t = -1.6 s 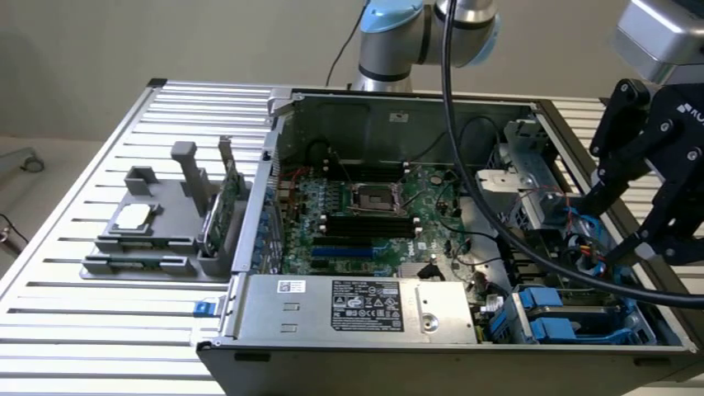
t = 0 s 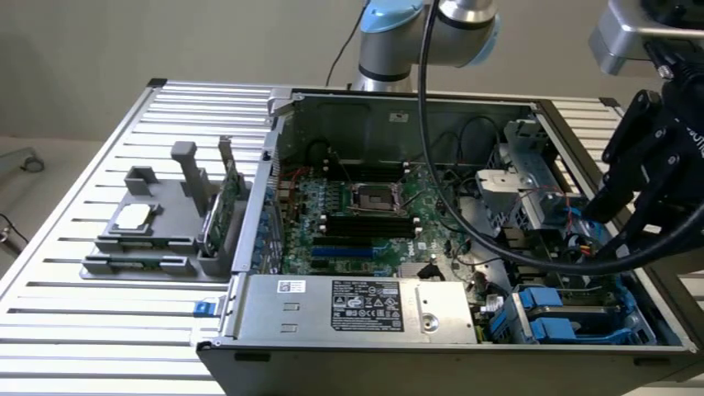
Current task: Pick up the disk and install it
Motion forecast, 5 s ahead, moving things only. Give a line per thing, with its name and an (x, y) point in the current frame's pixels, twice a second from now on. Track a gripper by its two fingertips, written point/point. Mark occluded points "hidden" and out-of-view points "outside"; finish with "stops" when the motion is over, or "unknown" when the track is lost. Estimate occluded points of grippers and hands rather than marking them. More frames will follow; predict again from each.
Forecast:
gripper: (594, 218)/(606, 263) (596, 221)/(602, 264) (597, 224)/(598, 266) (598, 227)/(593, 267) (600, 231)/(590, 268) (601, 234)/(586, 269) (602, 238)/(582, 270) (604, 242)/(579, 271) (605, 246)/(576, 272) (605, 250)/(573, 273) (606, 255)/(570, 273)

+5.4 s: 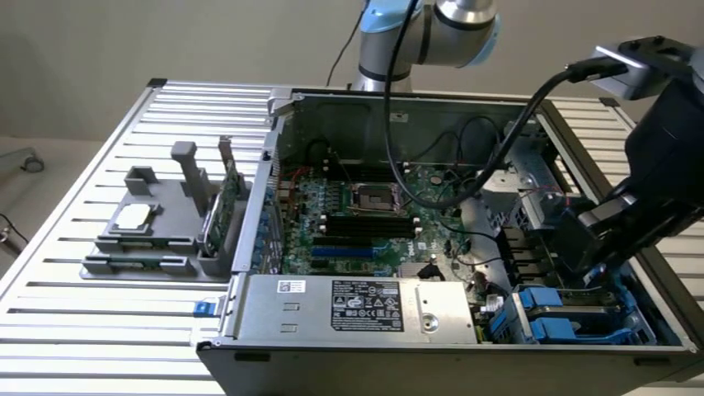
gripper: (606, 259)/(567, 274) (607, 263)/(565, 275) (607, 267)/(563, 276) (608, 270)/(562, 276) (610, 271)/(562, 275) (615, 271)/(568, 274) (620, 272)/(572, 274) (621, 274)/(572, 274) (621, 278)/(571, 275) stops

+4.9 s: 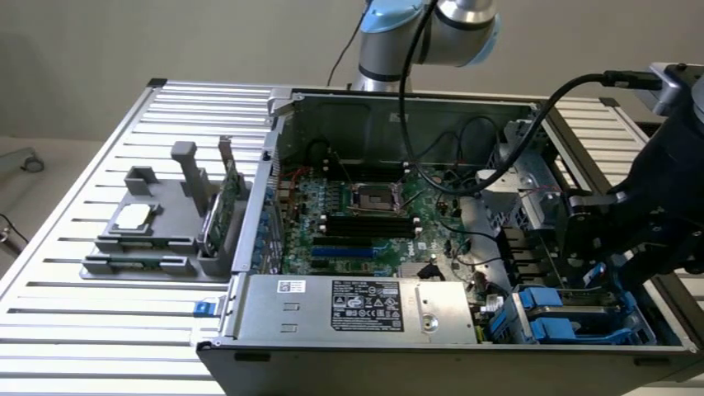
gripper: (624, 279)/(573, 273) (624, 279)/(574, 272) (623, 277)/(572, 269) (623, 275)/(572, 266) (622, 277)/(571, 267) (618, 280)/(568, 268) (616, 278)/(566, 265) (612, 273)/(566, 261) (596, 267)/(577, 261) (591, 263)/(579, 259) (588, 260)/(579, 258)

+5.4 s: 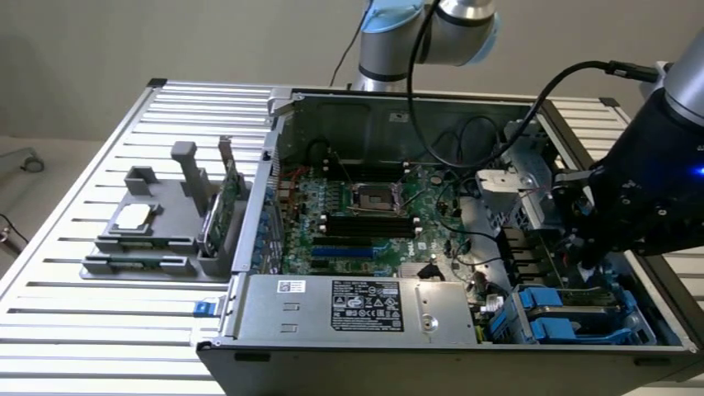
gripper: (585, 259)/(577, 256) (581, 253)/(574, 251) (581, 252)/(574, 250) (584, 254)/(577, 252) (587, 246)/(579, 243) (591, 242)/(583, 240) (596, 246)/(588, 244) (601, 253)/(593, 251) (602, 257)/(594, 254) (599, 258)/(591, 255) (593, 260)/(585, 257)

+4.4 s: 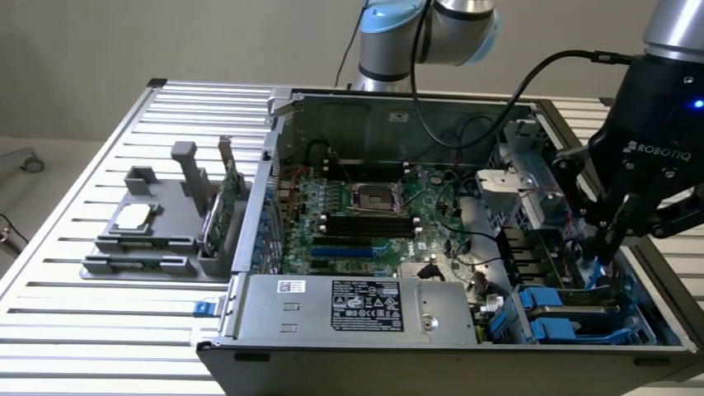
gripper: (600, 257)/(592, 255) (594, 260)/(586, 257) (589, 261)/(581, 258) (586, 260)/(578, 257) (583, 257)/(575, 253) (584, 253)/(577, 250) (589, 253)/(581, 249) (589, 253)/(582, 249) (589, 253)/(581, 249) (590, 253)/(580, 248) (604, 257)/(567, 242)

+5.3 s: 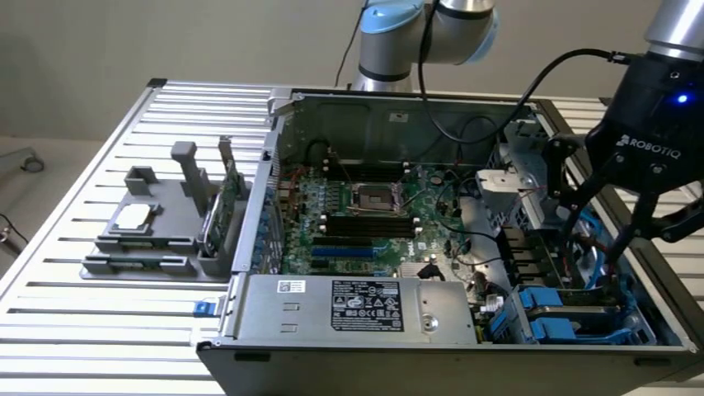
gripper: (609, 258)/(565, 239) (624, 263)/(577, 243) (638, 280)/(588, 259) (645, 292)/(593, 269) (638, 287)/(589, 264) (631, 279)/(584, 255) (635, 281)/(588, 256) (642, 286)/(594, 261) (647, 294)/(599, 267) (649, 301)/(602, 274) (642, 297)/(597, 269)

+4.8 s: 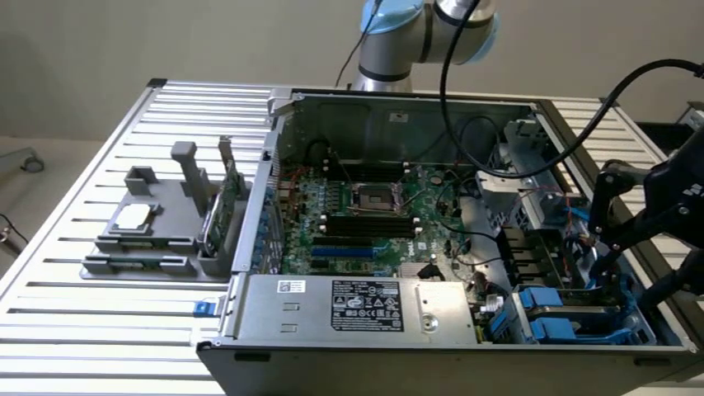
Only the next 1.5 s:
gripper: (645, 299)/(599, 271) (638, 297)/(594, 268) (631, 301)/(589, 271) (623, 305)/(585, 274)

